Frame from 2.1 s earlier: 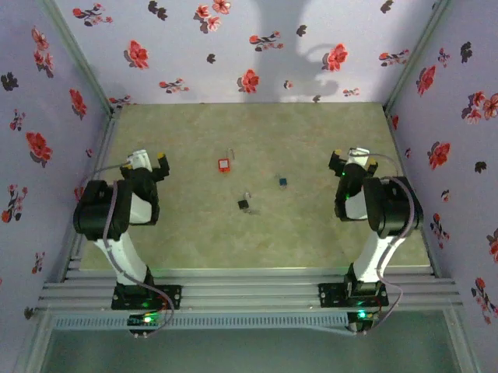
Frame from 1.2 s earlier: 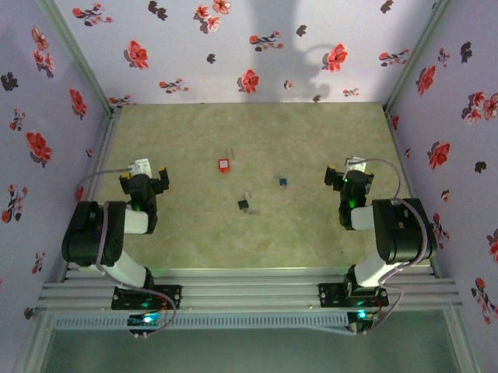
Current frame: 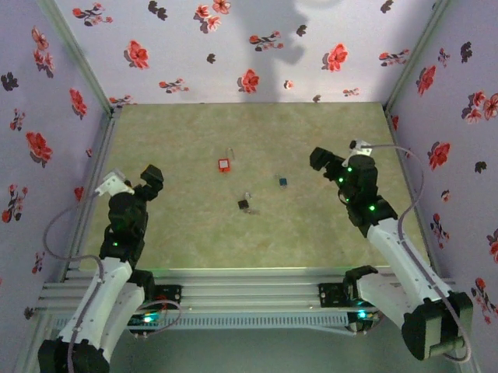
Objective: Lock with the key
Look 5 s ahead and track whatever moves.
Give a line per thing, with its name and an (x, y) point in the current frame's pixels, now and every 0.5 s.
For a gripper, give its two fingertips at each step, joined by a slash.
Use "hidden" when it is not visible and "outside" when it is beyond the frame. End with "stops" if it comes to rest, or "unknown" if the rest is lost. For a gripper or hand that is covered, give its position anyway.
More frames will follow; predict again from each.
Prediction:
robot's left gripper: (129, 180)/(149, 165) (138, 195)/(159, 177) (142, 204)/(164, 187) (142, 204)/(164, 187) (143, 204)/(164, 187) (142, 203)/(164, 187) (142, 203)/(164, 187) (142, 203)/(164, 187) (142, 203)/(164, 187) (143, 203)/(165, 187) (152, 202)/(173, 188)
robot's right gripper: (318, 150)/(342, 160) (293, 181)/(320, 184) (283, 185)/(303, 184) (276, 181)/(291, 180) (279, 182)/(291, 181) (281, 181)/(291, 181) (280, 182)/(289, 181) (281, 182)/(289, 182) (283, 182)/(288, 182) (282, 186)/(287, 186) (279, 192)/(284, 192)

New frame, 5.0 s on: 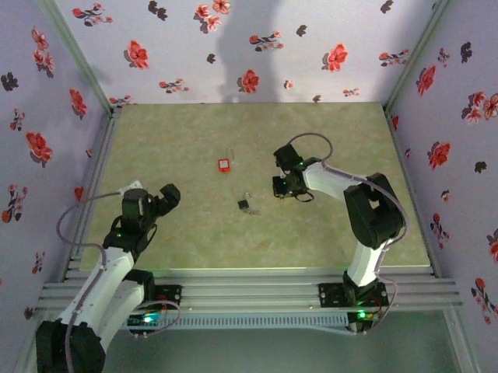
small blue padlock: hidden hidden (258, 195) (251, 199) (249, 200) (249, 200) (249, 200) (249, 200) (249, 200) (246, 201) (244, 203)
robot's left gripper: (151, 202)/(172, 188) (182, 201)/(197, 190) (218, 195)/(231, 184) (238, 191)/(245, 181) (243, 190)/(248, 182) (246, 192)/(250, 187) (248, 192)/(250, 189) (249, 191)/(249, 190) (249, 191)/(249, 191) (248, 193)/(249, 193) (247, 195)/(247, 195)
robot's right gripper: (279, 192)/(284, 192) (269, 194)/(274, 193) (260, 198)/(265, 197) (252, 202)/(257, 201) (251, 204)/(256, 202) (251, 203)/(256, 202) (251, 203)/(255, 202) (251, 203)/(255, 202) (251, 203)/(256, 202) (249, 205)/(257, 202) (246, 207)/(256, 204)

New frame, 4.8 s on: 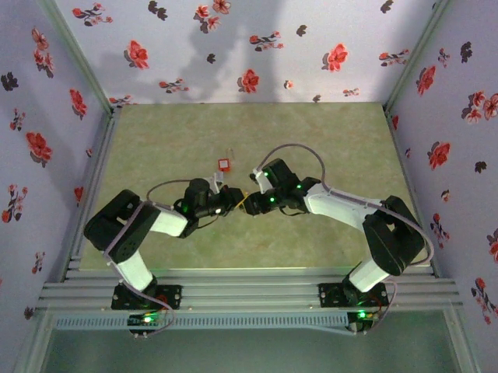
small blue padlock: (244, 203) (243, 204) (242, 204) (241, 204) (241, 205) (241, 206) (240, 208) (240, 211) (239, 215) (238, 220) (236, 221)
robot's left gripper: (247, 195)/(248, 195) (245, 195)/(246, 194) (245, 194)/(245, 193) (244, 192)/(244, 192) (242, 196)/(242, 195) (241, 196)/(242, 196) (240, 198)/(241, 197) (239, 199)/(240, 198) (241, 201)/(241, 201) (240, 206)/(240, 206) (240, 207)/(240, 207)
robot's right gripper: (247, 207)/(256, 204) (246, 208)/(255, 204) (246, 210)/(252, 207) (246, 210)/(251, 207) (244, 210)/(250, 207) (243, 210)/(248, 208) (244, 211)/(245, 210) (243, 213)/(243, 213) (243, 217)/(244, 217) (242, 222)/(242, 222) (240, 223)/(241, 223)

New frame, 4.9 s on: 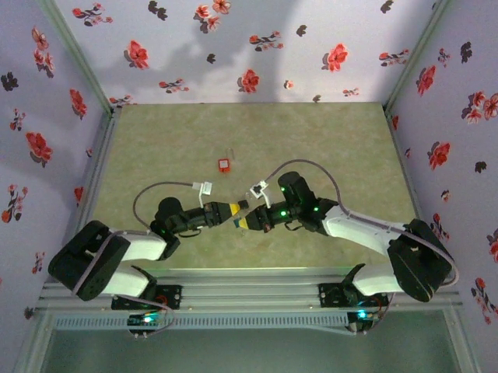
small blue padlock: (237, 221) (235, 221) (236, 220) (236, 219) (237, 218) (237, 217) (238, 217) (238, 217) (239, 210) (240, 203) (243, 197)
small silver key on ring: (243, 232) (240, 232) (240, 230) (241, 228) (242, 227) (243, 226) (243, 226) (244, 225) (245, 218) (247, 210) (250, 203)
robot's left gripper: (240, 207)/(240, 207) (241, 207)/(241, 207) (241, 207)/(241, 208) (242, 205)/(242, 205) (242, 205)/(242, 205) (241, 207)/(241, 207) (241, 206)/(241, 207) (241, 205)/(241, 205) (235, 207)/(236, 207) (232, 200)/(232, 199) (244, 180)/(244, 180)
robot's right gripper: (241, 223)/(241, 223) (240, 224)/(240, 224) (240, 224)/(240, 224) (242, 220)/(242, 220) (243, 217)/(243, 217) (244, 217)/(244, 217) (244, 217)/(244, 217) (245, 215)/(245, 215) (243, 202)/(244, 201) (247, 197)/(252, 192) (263, 188)/(272, 186)

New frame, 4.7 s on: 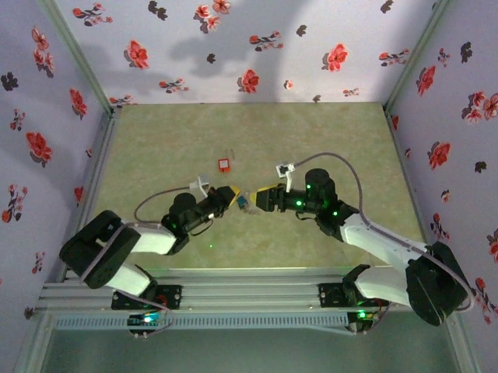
small blue padlock: (240, 200) (244, 194) (248, 188) (250, 185) (249, 185) stops
small silver key on ring: (247, 207) (252, 201) (256, 194) (257, 191) (257, 190) (256, 189) stops
robot's left gripper: (238, 189)/(238, 189) (245, 180)/(245, 179) (246, 178)/(246, 178) (247, 177)/(247, 176) (247, 177)/(247, 176) (247, 176)/(247, 176) (245, 175)/(245, 174) stops
robot's right gripper: (252, 195)/(260, 191) (270, 182)/(277, 183) (265, 184)/(270, 186) (260, 186)/(264, 188) (257, 185)/(260, 187) (254, 187)/(256, 189) stops

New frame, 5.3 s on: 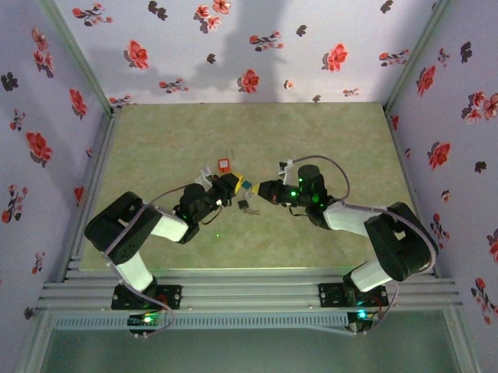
small blue padlock: (245, 184) (241, 181) (238, 180) (243, 181) (258, 175) (268, 171) (270, 171) (268, 172) stops
small silver key on ring: (252, 190) (252, 191) (255, 189) (274, 177) (297, 173) (303, 172) (303, 172) (302, 173) stops
robot's left gripper: (241, 175)/(241, 175) (240, 175)/(240, 175) (232, 171)/(232, 171) (239, 174)/(239, 173) (256, 165)/(256, 164) (267, 166)/(268, 166) (269, 165)/(270, 165) (268, 165)/(268, 164) (267, 165)/(268, 165) (264, 167)/(267, 166) (262, 167)/(268, 165)
robot's right gripper: (255, 189)/(255, 189) (255, 189)/(255, 189) (256, 191)/(256, 191) (277, 178)/(277, 178) (299, 175)/(299, 175) (305, 174)/(305, 174) (305, 174)/(305, 174) (304, 174)/(304, 175) stops

